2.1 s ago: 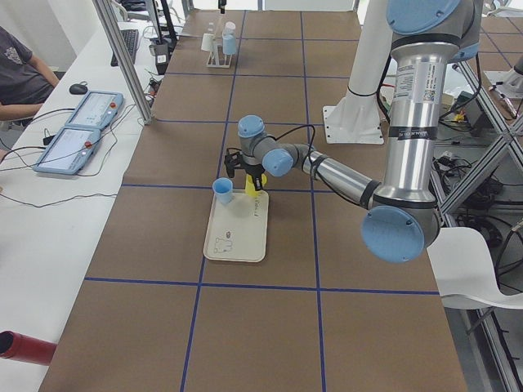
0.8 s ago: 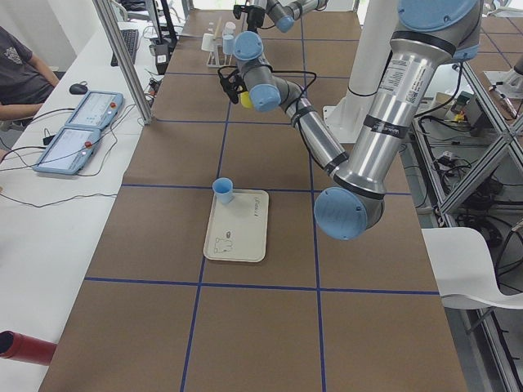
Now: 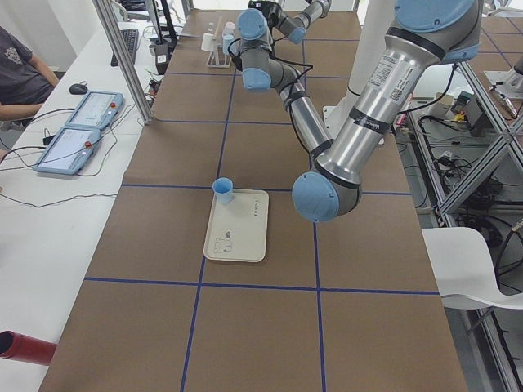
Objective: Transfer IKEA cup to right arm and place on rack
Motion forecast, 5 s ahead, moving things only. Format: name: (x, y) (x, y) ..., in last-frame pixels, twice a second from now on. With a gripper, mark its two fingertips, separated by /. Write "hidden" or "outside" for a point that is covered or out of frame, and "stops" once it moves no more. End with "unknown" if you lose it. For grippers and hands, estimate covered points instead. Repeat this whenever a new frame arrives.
yellow cup: hidden hidden (244, 44) (245, 42) (245, 40) (248, 37) (250, 36) (252, 35) (255, 37) stops
robot's left gripper: (270, 65)/(270, 65) (265, 51)/(264, 51) (255, 52)/(254, 52) (260, 42)/(259, 42) (256, 39)/(255, 40) (259, 34)/(258, 34) (261, 33)/(260, 34) (263, 33)/(262, 33) (266, 34)/(265, 34) stops
robot's right gripper: (261, 33)/(262, 49) (263, 24)/(263, 44) (263, 21)/(262, 41) (261, 21)/(260, 42) (261, 22)/(260, 44) stops

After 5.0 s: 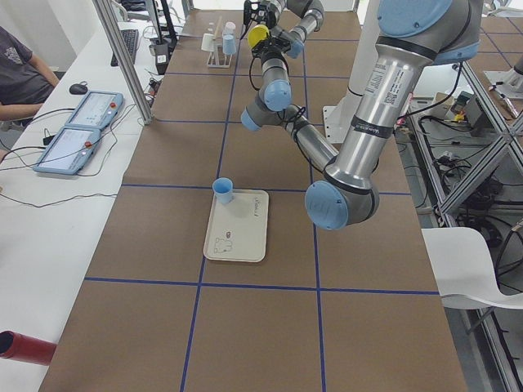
yellow cup: (258, 37) (256, 38) (255, 39) (253, 40) (238, 35) (223, 30) (217, 23) (211, 16) (206, 9) (206, 14) (208, 21)
robot's left gripper: (269, 34)/(268, 35) (270, 35)/(268, 35) (280, 37)/(262, 38) (281, 66)/(259, 57) (258, 102)/(241, 85) (232, 133)/(220, 112) (216, 160)/(209, 139) (211, 176)/(206, 155) (213, 183)/(209, 162) stops
robot's right gripper: (257, 20)/(256, 43) (257, 23)/(256, 41) (257, 21)/(256, 39) (252, 26)/(250, 42) (240, 36)/(237, 45) (222, 23)/(219, 26) (213, 9)/(210, 7) (212, 3)/outside (205, 8)/(201, 2) (206, 16)/(203, 11) (207, 21)/(204, 16)

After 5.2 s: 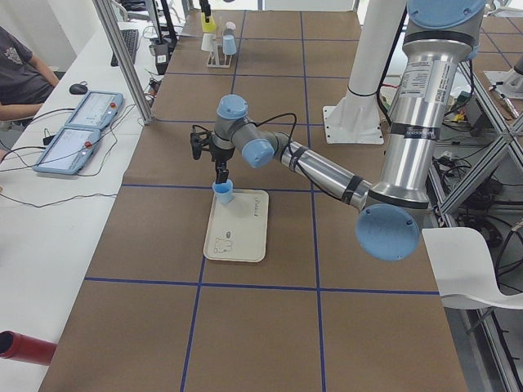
yellow cup: (208, 23) (209, 26) (210, 30) (210, 33) stops
light blue cup: (223, 190) (223, 190) (223, 190) (223, 190) (223, 190) (223, 190) (222, 181) (219, 160) (217, 139) (219, 115) (231, 87)
robot's left gripper: (218, 183)/(214, 162) (219, 182)/(216, 162) (220, 183)/(216, 163) (224, 193)/(221, 173) (224, 200)/(222, 181) (224, 202)/(221, 184) (230, 203)/(229, 190) (228, 188)/(228, 188) (218, 159)/(218, 158) (228, 116)/(227, 116) (246, 82)/(246, 81)
robot's right gripper: (207, 23)/(204, 17) (209, 26)/(205, 21) (210, 30)/(207, 25) (211, 34)/(207, 29) (210, 34)/(205, 27) (209, 33)/(203, 26) (208, 32)/(203, 25) (212, 26)/(207, 20) (229, 23)/(226, 18) (241, 32)/(241, 30) (243, 36)/(245, 39)

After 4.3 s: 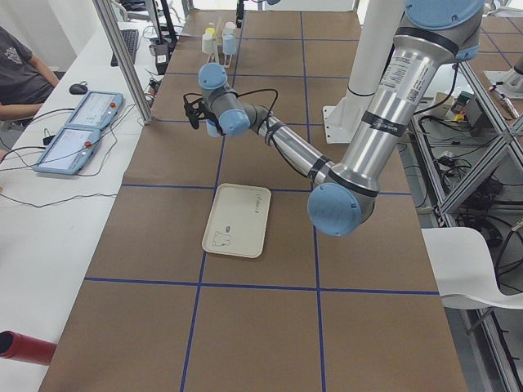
light blue cup: (215, 125) (227, 97) (239, 69) (252, 40) (249, 35) (246, 32) (246, 29) (250, 29) (253, 28) stops
robot's left gripper: (220, 132)/(220, 132) (240, 92)/(240, 92) (256, 64)/(256, 63) (261, 44)/(260, 44) (258, 33)/(257, 33) (255, 30)/(254, 30) (256, 27)/(255, 28) (260, 28)/(259, 28) (264, 27)/(263, 27) stops
robot's right gripper: (238, 28)/(237, 25) (243, 36)/(244, 38) (243, 32)/(245, 40) (249, 20)/(252, 37) (248, 7)/(251, 29) (248, 7)/(250, 29) (249, 9)/(250, 33) (248, 11)/(249, 34) (248, 12)/(249, 36) stops

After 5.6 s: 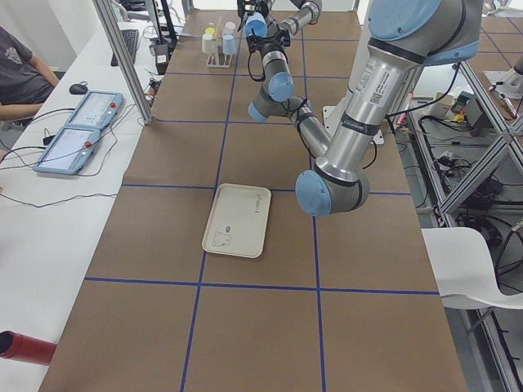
light blue cup: (256, 26) (242, 24) (228, 17) (215, 4) (214, 2) (212, 1) (208, 5) (207, 9) (207, 14) (208, 17) (209, 19)
robot's left gripper: (275, 26)/(254, 30) (269, 42)/(246, 37) (263, 77)/(246, 61) (243, 109)/(231, 90) (222, 136)/(214, 115) (202, 156)/(199, 135) (200, 173)/(201, 153) stops
robot's right gripper: (248, 15)/(249, 32) (234, 9)/(235, 25) (221, 12)/(222, 20) outside outside outside (203, 5)/outside (203, 11)/(205, 6) (201, 16)/(203, 10) (201, 19)/(204, 13) (203, 20)/(206, 14)

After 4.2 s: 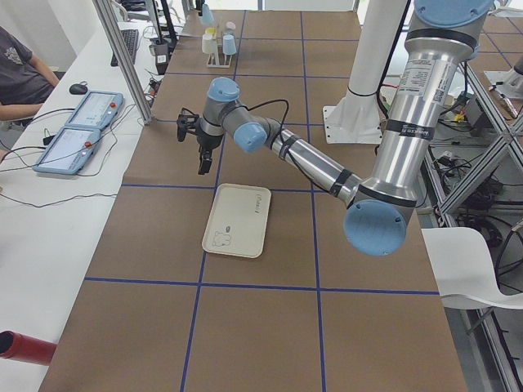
light blue cup: (207, 16) (208, 17) (209, 19) (210, 21) (210, 24) stops
robot's left gripper: (201, 173)/(201, 153) (201, 172)/(202, 152) (202, 171)/(202, 150) (202, 170)/(202, 150) (205, 178)/(206, 158) (210, 198)/(214, 177) (218, 225)/(224, 200) (218, 250)/(225, 223) (227, 259)/(232, 231) (237, 258)/(241, 230) (236, 251)/(241, 223)
robot's right gripper: (201, 17)/(203, 11) (202, 19)/(204, 13) (204, 21)/(206, 15) (206, 22)/(208, 16) (206, 23)/(209, 15) (203, 16)/(205, 9) (219, 2)/outside (241, 2)/outside (247, 5)/outside (248, 9)/(249, 4) (252, 13)/(253, 8)

